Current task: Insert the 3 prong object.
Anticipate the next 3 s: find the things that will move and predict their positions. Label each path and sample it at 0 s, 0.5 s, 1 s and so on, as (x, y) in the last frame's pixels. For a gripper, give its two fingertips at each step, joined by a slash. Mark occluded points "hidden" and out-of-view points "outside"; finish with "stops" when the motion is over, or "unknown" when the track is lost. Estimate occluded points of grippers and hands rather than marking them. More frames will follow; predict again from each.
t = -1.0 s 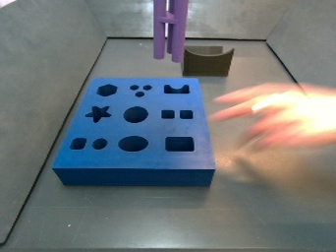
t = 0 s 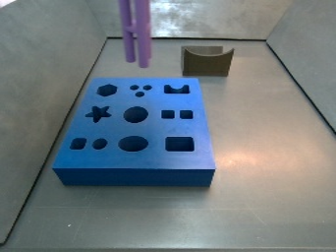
purple three-prong peg: (134, 7) (116, 30) (121, 43) (131, 48) (134, 49) (137, 56) (138, 64)
robot gripper: outside (88, 4)/(123, 12) (96, 19)/(125, 28) (109, 26)/(137, 36) (113, 27)/(140, 37) (117, 36)/(144, 46) (119, 44)/(145, 55)

